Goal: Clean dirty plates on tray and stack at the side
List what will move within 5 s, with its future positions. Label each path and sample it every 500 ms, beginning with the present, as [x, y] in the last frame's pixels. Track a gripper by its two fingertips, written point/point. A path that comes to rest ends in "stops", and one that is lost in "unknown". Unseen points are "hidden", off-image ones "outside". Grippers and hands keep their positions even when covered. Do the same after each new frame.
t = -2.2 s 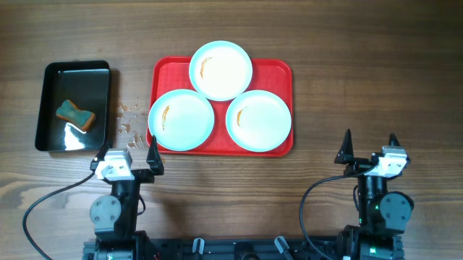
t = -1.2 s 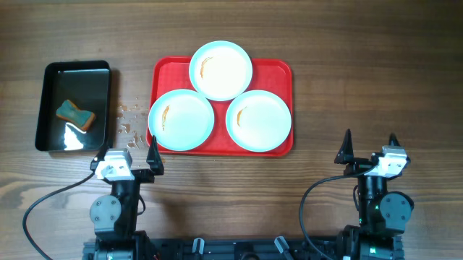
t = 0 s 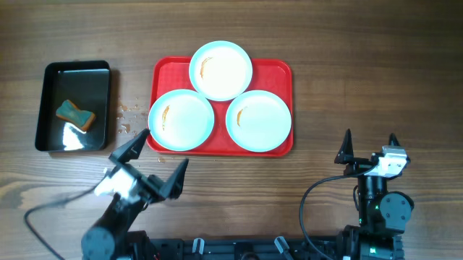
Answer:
robot's left gripper: [148, 131]/[184, 157] [112, 115]/[153, 119] [115, 95]/[149, 83] [59, 101]/[89, 75] [70, 125]/[91, 99] [85, 122]/[94, 110] [83, 120]/[94, 106] [67, 112]/[87, 86] [64, 108]/[83, 86] [71, 106]/[79, 97] [73, 107]/[91, 86]

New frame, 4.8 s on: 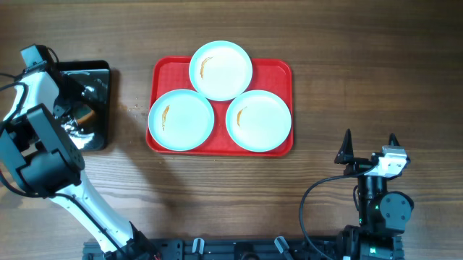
green and orange sponge: [80, 113] [81, 114] [81, 114] [82, 114] [82, 113] [84, 110] [87, 109] [79, 100] [69, 89] [59, 77] [74, 89]
robot's left gripper: [75, 102]/[76, 101] [81, 117]/[101, 91] [87, 121]/[97, 109] [86, 118]/[98, 103] [74, 109]/[89, 91] [78, 109]/[87, 98] [88, 104]/[88, 104] [63, 78]/[63, 78] [70, 85]/[70, 85] [65, 76]/[65, 76] [83, 89]/[83, 89]

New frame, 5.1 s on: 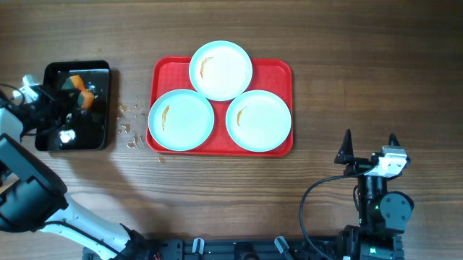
green and orange sponge: [79, 92] [50, 72] [51, 59] [47, 56] [43, 65] [42, 65] [43, 60] [46, 58] [58, 72] [70, 86] [38, 51]
robot's left gripper: [80, 92]/[80, 92] [51, 73]/[51, 73] [73, 73]/[73, 73] [56, 59]/[56, 59] [57, 85]/[57, 85] [55, 78]/[55, 78] [63, 69]/[63, 69] [63, 71]/[63, 71] [40, 63]/[40, 63] [63, 76]/[63, 75] [40, 53]/[40, 53]

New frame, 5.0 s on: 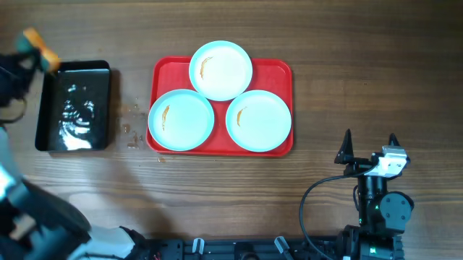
green and orange sponge: [38, 51] [72, 84] [48, 64] [66, 82] [66, 81] [56, 67] [71, 81] [36, 64] [71, 86] [62, 73] [70, 75]
robot's left gripper: [40, 53]/[40, 53] [77, 86]/[77, 86] [46, 61]/[46, 61] [84, 100]/[84, 100] [61, 72]/[62, 72] [63, 66]/[63, 66] [87, 94]/[87, 94] [42, 62]/[42, 62] [66, 74]/[66, 74] [73, 86]/[73, 86] [65, 65]/[65, 65]
robot's right gripper: [349, 130]/[390, 134] [349, 130]/[390, 134] [349, 130]/[390, 134] [349, 130]/[390, 134] [349, 130]/[391, 133] [345, 129]/[385, 130] [362, 123]/[390, 126] [355, 124]/[387, 110] [286, 79]/[314, 59] [212, 76]/[234, 63] [201, 88]/[227, 82]

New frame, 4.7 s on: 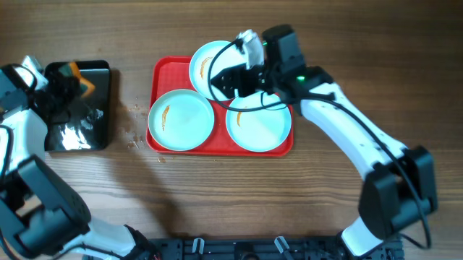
green and orange sponge: [76, 80] [67, 72] [68, 75] [68, 77] [68, 78] [70, 75] [74, 70] [78, 65] [136, 84] [167, 99] [185, 111]
light blue plate: [221, 71] [221, 71] [221, 71] [223, 64] stops
robot's left gripper: [77, 78]/[77, 78] [67, 71]/[67, 71] [69, 75]/[69, 75] [69, 76]/[69, 76] [69, 77]/[69, 77] [69, 78]/[69, 78] [74, 67]/[74, 67] [83, 69]/[83, 69] [143, 85]/[143, 85] [180, 105]/[180, 105] [188, 110]/[188, 110]
robot's right gripper: [212, 83]/[233, 76] [198, 88]/[219, 83] [199, 100]/[215, 95] [205, 109]/[217, 106] [209, 113]/[216, 111] [211, 114]/[213, 114] stops

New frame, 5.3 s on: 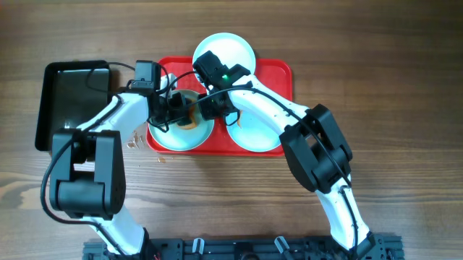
green and orange sponge: [186, 114] [163, 121] [169, 113] [179, 116] [157, 122] hidden [158, 103] stops
light blue plate: [181, 120] [181, 120] [179, 121] [181, 120] [178, 121] [183, 118] [205, 76] [208, 70] [200, 74] [205, 78] [246, 56]
robot's left gripper: [187, 114]/[187, 114] [158, 122]/[158, 122] [170, 111]/[170, 111] [180, 114]/[180, 114] [150, 121]/[150, 121] [131, 100]/[131, 100] [157, 97]/[157, 97] stops
robot's right gripper: [211, 113]/[211, 113] [211, 113]/[211, 113] [210, 114]/[210, 114] [211, 114]/[211, 114] [209, 115]/[209, 115] [213, 104]/[213, 104] [236, 62]/[236, 62] [235, 55]/[235, 55] [226, 56]/[227, 56] [230, 60]/[230, 60] [280, 54]/[280, 54]

